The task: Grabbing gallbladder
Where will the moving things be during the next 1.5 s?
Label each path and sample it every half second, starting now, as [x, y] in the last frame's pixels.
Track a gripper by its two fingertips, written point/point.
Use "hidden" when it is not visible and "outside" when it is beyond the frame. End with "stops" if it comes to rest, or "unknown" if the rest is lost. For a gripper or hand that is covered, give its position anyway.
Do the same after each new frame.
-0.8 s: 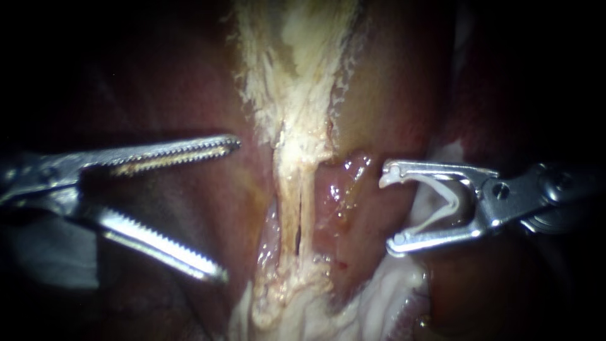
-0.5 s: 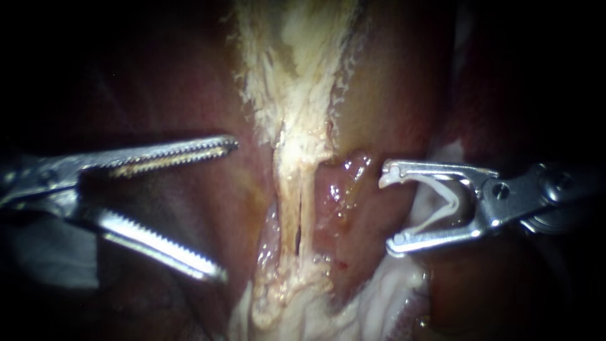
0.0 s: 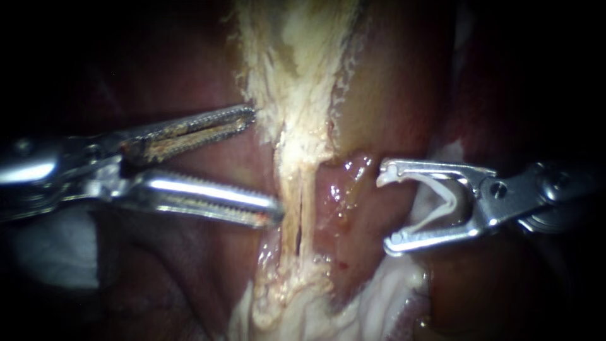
left gripper: [256, 114]/[282, 213] [263, 112]/[297, 186] [266, 121]/[289, 170] [269, 131]/[281, 154]

